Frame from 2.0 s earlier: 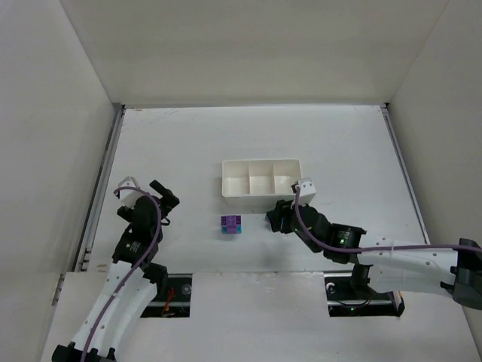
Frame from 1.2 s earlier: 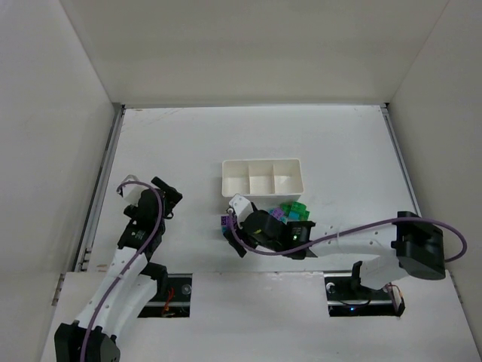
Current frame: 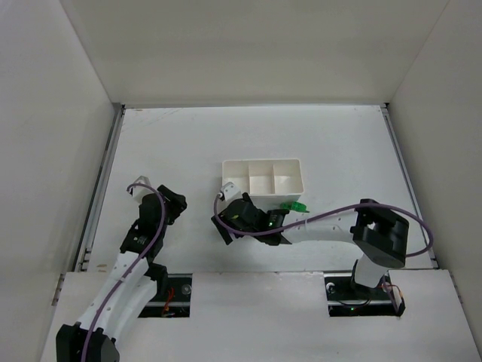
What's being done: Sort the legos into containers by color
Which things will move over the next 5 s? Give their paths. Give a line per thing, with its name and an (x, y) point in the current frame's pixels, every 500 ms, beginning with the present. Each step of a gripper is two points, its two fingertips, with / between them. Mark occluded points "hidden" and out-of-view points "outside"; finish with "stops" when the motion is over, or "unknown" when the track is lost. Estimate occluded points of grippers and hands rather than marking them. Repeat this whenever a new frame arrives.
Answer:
long teal brick: hidden hidden hidden hidden (232, 203) (238, 198) (240, 201) (241, 202) (242, 201) (245, 195) (254, 186)
long purple brick: hidden hidden hidden hidden (238, 198) (245, 192) (247, 195) (249, 196) (252, 195) (272, 180) (294, 170)
small purple brick: hidden hidden hidden hidden (234, 200) (241, 193) (243, 196) (244, 197) (247, 195) (265, 181) (286, 171)
robot's left gripper: (172, 204)/(182, 196) (174, 204)/(185, 195) (176, 207)/(187, 199) (182, 209)/(193, 201) (187, 208)/(198, 201) (216, 204)/(224, 200) (225, 205)/(233, 201) (231, 202)/(236, 200) (234, 200)/(238, 199) (232, 199)/(236, 197) (250, 174)/(255, 173)
robot's right gripper: (222, 230)/(240, 216) (223, 228)/(241, 217) (228, 227)/(238, 222) (230, 226)/(240, 220) (232, 221)/(241, 216) (239, 206)/(248, 202) (240, 207)/(248, 205) (241, 209)/(248, 206) (242, 208)/(250, 205) (263, 184)/(269, 182) (288, 178)/(295, 179)

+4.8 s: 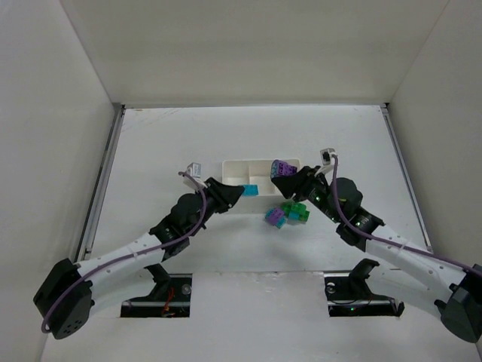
long teal brick: (249, 190) (258, 181) (260, 183) (258, 180) stops
long purple brick: (286, 169) (302, 171) (296, 178) (277, 187) (261, 189) (255, 192) (255, 190) (255, 188) (256, 185) (257, 185) (257, 181)
small purple brick: (278, 170) (295, 172) (290, 178) (272, 187) (257, 190) (252, 192) (252, 191) (252, 189) (254, 187) stops
robot's left gripper: (238, 188)/(242, 187) (252, 174)/(258, 173) (253, 174)/(262, 173) (244, 175)/(254, 172) (244, 191)/(253, 188) (248, 191)/(253, 189) (248, 189)/(251, 188) (248, 187)/(251, 185) (249, 185)/(252, 183) (251, 184)/(255, 183) (249, 180)/(252, 178)
robot's right gripper: (273, 178)/(280, 177) (292, 179)/(299, 180) (283, 186)/(291, 186) (269, 197)/(277, 195) (252, 199)/(261, 196) (248, 204)/(256, 201) (247, 203)/(255, 200) (247, 200)/(255, 197) (249, 198)/(257, 195) stops

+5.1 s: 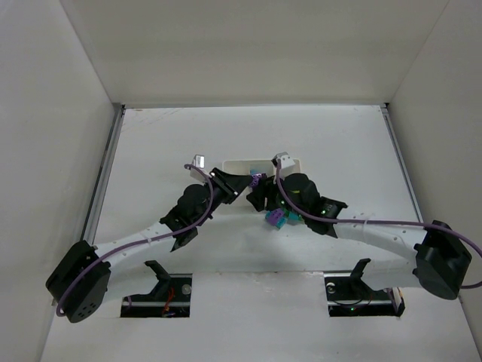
long purple brick: (257, 180) (258, 176) (258, 176) (254, 173) (251, 157) (237, 158) (239, 172) (238, 184) (235, 186) (237, 182) (237, 180)
small purple brick: (255, 183) (255, 180) (255, 179) (252, 178) (252, 182) (264, 175) (273, 174) (269, 178) (248, 175) (237, 187) (235, 192)
robot's left gripper: (249, 178)/(251, 176) (248, 176)/(250, 173) (248, 176)/(250, 173) (242, 173)/(243, 170) (240, 158)/(241, 155) (226, 160)/(228, 157) (232, 170)/(237, 169) (225, 175)/(236, 173) (217, 173)/(226, 171) (214, 195)/(222, 194) (237, 214)/(244, 214)
robot's right gripper: (246, 196)/(258, 192) (246, 190)/(261, 183) (250, 187)/(259, 183) (246, 184)/(255, 180) (250, 190)/(258, 186) (262, 183)/(270, 180) (271, 181)/(279, 180) (267, 184)/(275, 183) (244, 179)/(252, 178) (240, 180)/(253, 178) (267, 214)/(282, 212)

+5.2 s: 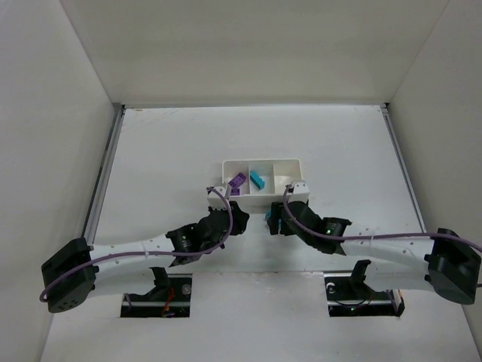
purple brick with orange print: hidden hidden hidden hidden (260, 199) (256, 199) (257, 203) (258, 206) (258, 204) (257, 198) (252, 189)
small teal brick: hidden hidden hidden hidden hidden hidden hidden hidden hidden (249, 205) (235, 196)
small teal brick: (270, 216) (270, 216) (269, 216) (265, 213) (252, 201) (247, 200) (248, 204) (250, 208) (249, 208) (243, 205) (227, 199)
robot's left gripper: (241, 213)/(248, 214) (241, 215)/(248, 215) (238, 214)/(246, 214) (235, 216)/(246, 216) (238, 211)/(250, 208) (240, 208)/(249, 204) (241, 204)/(249, 201) (243, 206)/(250, 202) (247, 205)/(252, 202) (243, 204)/(248, 202) (219, 198)/(224, 196)
robot's right gripper: (268, 221)/(286, 218) (266, 214)/(282, 213) (269, 210)/(279, 209) (269, 209)/(277, 208) (258, 195)/(266, 194) (253, 196)/(260, 195) (253, 201)/(260, 200) (253, 201)/(260, 201) (254, 201)/(261, 201) (257, 193)/(263, 192) (248, 183)/(255, 183)

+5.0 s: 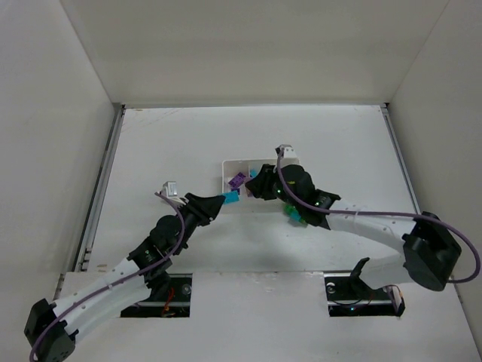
small teal brick: (234, 196) (230, 191) (239, 200) (245, 213) (244, 218) (244, 220) (253, 206) (260, 195) hidden (270, 186) (270, 186)
small teal brick: (226, 198) (222, 193) (230, 200) (235, 211) (235, 216) (235, 218) (234, 218) (234, 219) (240, 219) (246, 218) (247, 219)
green brick: hidden hidden hidden hidden hidden hidden hidden (239, 223) (245, 223) (250, 221) hidden
robot's left gripper: (217, 198)/(222, 196) (211, 193)/(217, 191) (225, 195)/(230, 192) (232, 209)/(236, 205) (233, 214)/(237, 210) (234, 216)/(238, 212) (234, 214)/(238, 210) (228, 215)/(233, 212) (235, 218)/(240, 215) (244, 215)/(248, 212) (245, 217)/(249, 214)
robot's right gripper: (247, 183)/(254, 182) (236, 179)/(245, 179) (260, 188)/(264, 187) (245, 225)/(257, 210) (242, 227)/(251, 214) (242, 226)/(249, 216) (244, 222)/(250, 215) (258, 190)/(266, 186) (257, 173)/(273, 170) (252, 207)/(264, 197) (243, 226)/(252, 215)

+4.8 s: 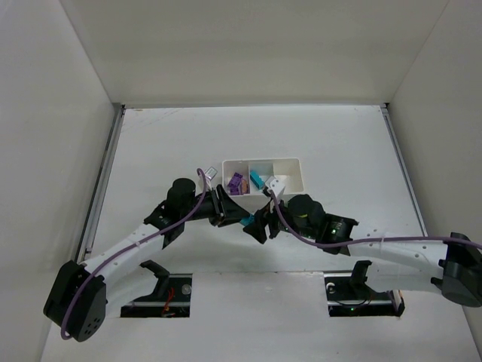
small teal brick: (247, 219) (246, 219) (247, 211) (246, 197) (245, 188) (244, 187) (249, 185) (266, 178) (267, 178) (270, 184) hidden
green brick: hidden hidden hidden hidden (246, 195) hidden hidden (240, 193) (237, 195) (253, 184) (285, 169)
robot's left gripper: (245, 217)/(249, 214) (245, 218)/(249, 214) (235, 206)/(243, 200) (238, 208)/(246, 207) (240, 205)/(250, 205) (246, 201)/(253, 201) (248, 196)/(251, 196) (244, 199)/(247, 199) (239, 200)/(242, 200) (254, 189)/(258, 189) (286, 177)/(290, 177)
robot's right gripper: (243, 228)/(253, 215) (244, 222)/(250, 216) (245, 216)/(251, 210) (244, 194)/(251, 192) (242, 189)/(250, 188) (241, 188)/(249, 187) (243, 187)/(250, 187) (262, 178)/(268, 178) (264, 178)/(271, 179) (285, 169)/(290, 169) (314, 179)/(321, 182)

